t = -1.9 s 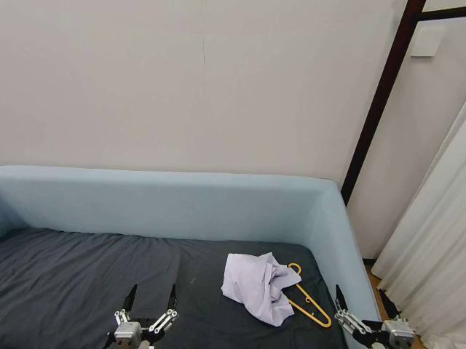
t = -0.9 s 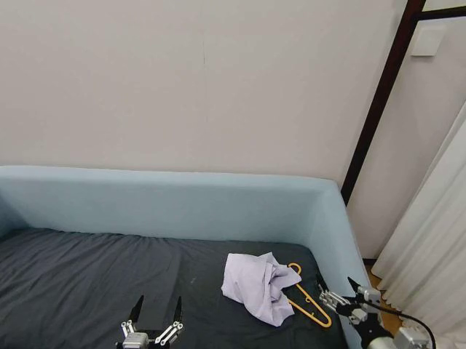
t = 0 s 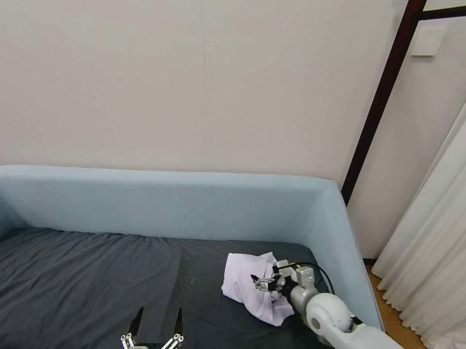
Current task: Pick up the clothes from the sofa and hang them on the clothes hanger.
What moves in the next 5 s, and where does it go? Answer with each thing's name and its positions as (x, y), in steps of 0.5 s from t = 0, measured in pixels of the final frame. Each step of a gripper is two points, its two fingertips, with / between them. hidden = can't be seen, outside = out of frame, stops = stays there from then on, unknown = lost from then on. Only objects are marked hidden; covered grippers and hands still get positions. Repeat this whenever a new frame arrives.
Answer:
lavender shirt: (259, 287) (259, 287) (259, 287) (259, 286) (253, 273) (219, 236) (216, 251) (229, 292) (241, 309) (246, 310) (246, 310)
robot's left gripper: (143, 310)/(178, 310) (140, 311)/(176, 310) (140, 312)/(176, 310) (140, 313)/(176, 311) (140, 312)/(175, 309) (136, 309)/(172, 305) (131, 313)/(167, 308) (136, 312)/(171, 308) (140, 310)/(174, 307) (141, 312)/(175, 309) (140, 316)/(173, 312)
robot's right gripper: (275, 269)/(253, 275) (267, 270)/(247, 276) (259, 269)/(248, 273) (254, 271)/(254, 271) (254, 246)/(254, 246) (235, 189)/(235, 189) (231, 228)/(231, 228) (268, 312)/(268, 312) (291, 302)/(291, 302) (309, 277)/(297, 283) (275, 251)/(255, 257)

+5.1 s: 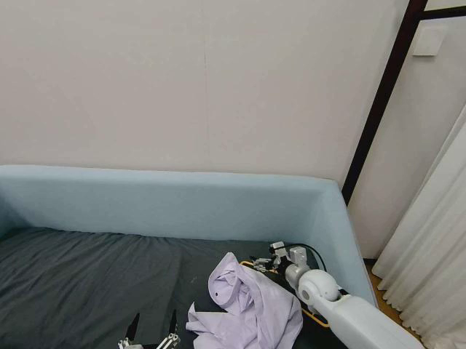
lavender shirt: (246, 310) (246, 310) (246, 310) (246, 310) (247, 309) (249, 300) (240, 276) (240, 264) (240, 269) stops
robot's left gripper: (139, 316)/(173, 312) (138, 319)/(171, 315) (134, 318)/(168, 313) (131, 315)/(164, 308) (134, 317)/(167, 310) (147, 320)/(178, 311) (146, 287)/(175, 283) (159, 273)/(186, 270) (164, 247)/(186, 237) (176, 231)/(201, 227) (199, 224)/(222, 220)
robot's right gripper: (271, 251)/(251, 256) (250, 249)/(231, 256) (245, 254)/(230, 260) (240, 259)/(234, 262) (240, 258)/(240, 258) (235, 234)/(235, 234) (239, 183)/(239, 183) (242, 168)/(242, 168) (249, 184)/(249, 184) (227, 178)/(227, 178) (231, 178)/(231, 178)

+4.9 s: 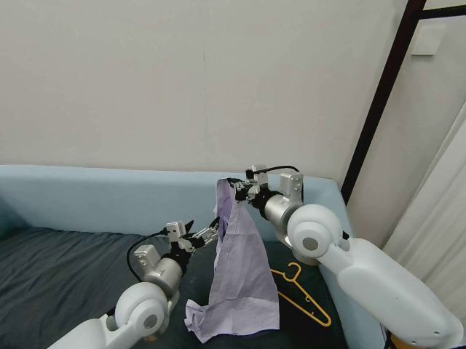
lavender shirt: (237, 268) (238, 265) (239, 266) (240, 269) (241, 272) (241, 273) (242, 274) (244, 274) stops
robot's left gripper: (194, 222)/(218, 218) (213, 237)/(236, 234) (223, 266)/(247, 262) (241, 285)/(264, 279) (236, 280)/(259, 273) (240, 282)/(259, 269) (250, 284)/(268, 270) (249, 283)/(266, 268) (254, 285)/(271, 272) (254, 283)/(270, 274) (260, 283)/(265, 280)
robot's right gripper: (230, 179)/(230, 179) (232, 177)/(232, 177) (234, 179)/(234, 179) (248, 189)/(247, 189) (254, 191)/(253, 191) (260, 198)/(259, 198) (260, 198)/(260, 198) (263, 199)/(263, 199) (264, 195)/(264, 195) stops

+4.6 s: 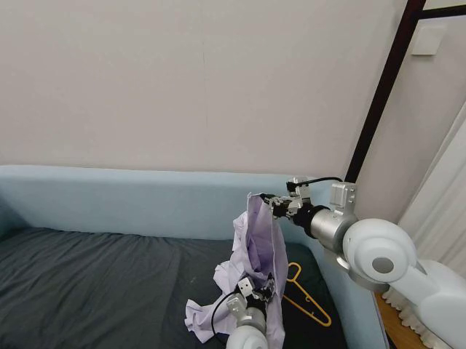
lavender shirt: (245, 275) (246, 273) (247, 270) (229, 262) (224, 248) (232, 233) (234, 217) (229, 239) (228, 270) (232, 286) (232, 288)
robot's left gripper: (255, 283)/(269, 275) (260, 283)/(263, 281) (235, 282)/(235, 282) (180, 246)/(181, 246) (155, 207)/(155, 207) (198, 169)/(198, 169) (171, 166)/(172, 166) (161, 189)/(161, 190) (177, 212)/(177, 212) (178, 243)/(178, 243) (178, 248)/(178, 248)
robot's right gripper: (262, 195)/(262, 195) (262, 195)/(262, 195) (275, 201)/(274, 201) (276, 200)/(275, 200) (278, 163)/(278, 163) (283, 139)/(283, 139) (289, 126)/(289, 126) (281, 142)/(281, 142) (271, 209)/(271, 209) (267, 242)/(267, 242) (263, 246)/(261, 246)

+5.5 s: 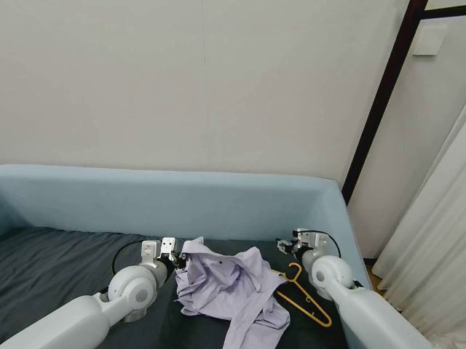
orange clothes hanger: (287, 292) (287, 292) (287, 292) (287, 292) (290, 269) (294, 247) (295, 246) (272, 273) (252, 277) (246, 261) (237, 254)
robot's left gripper: (185, 253)/(185, 253) (187, 257)/(187, 257) (189, 261)/(189, 261) (190, 260)/(190, 260) (190, 263)/(190, 263) (187, 264)/(187, 264) (187, 248)/(187, 248) (182, 243)/(183, 243) (183, 246)/(184, 246) (186, 247)/(186, 247) (201, 239)/(201, 239)
robot's right gripper: (294, 242)/(280, 241) (312, 274)/(292, 279) (309, 286)/(293, 290) (305, 288)/(299, 288) (304, 284)/(303, 284) (309, 247)/(308, 247) (315, 246)/(314, 246) (296, 278)/(295, 279) (280, 274)/(280, 275) (277, 265)/(276, 266) (263, 253)/(262, 254)

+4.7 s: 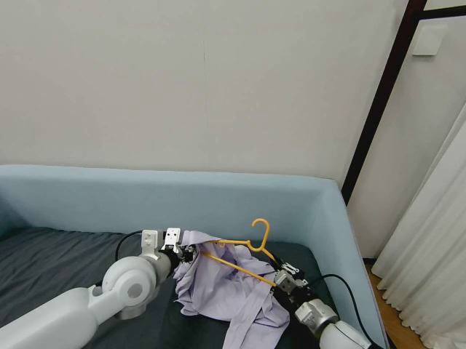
lavender shirt: (230, 289) (228, 288) (226, 287) (224, 285) (224, 281) (225, 278) (228, 278) (231, 277) stops
orange clothes hanger: (243, 255) (232, 253) (221, 252) (219, 246) (226, 239) (231, 235) (240, 230) (249, 226) (255, 222) stops
robot's left gripper: (193, 246)/(193, 246) (203, 236)/(203, 236) (214, 233)/(214, 233) (215, 255)/(215, 255) (213, 263)/(213, 263) (198, 266)/(206, 270) (191, 223)/(209, 245) (186, 198)/(197, 228) (222, 204)/(224, 233) (226, 207)/(226, 235) (227, 219)/(227, 234)
robot's right gripper: (273, 257)/(272, 258) (261, 253)/(260, 254) (250, 255)/(249, 256) (247, 247)/(246, 248) (254, 241)/(253, 242) (259, 236)/(258, 237) (267, 234)/(266, 235) (270, 230)/(269, 231) (277, 220)/(276, 221) stops

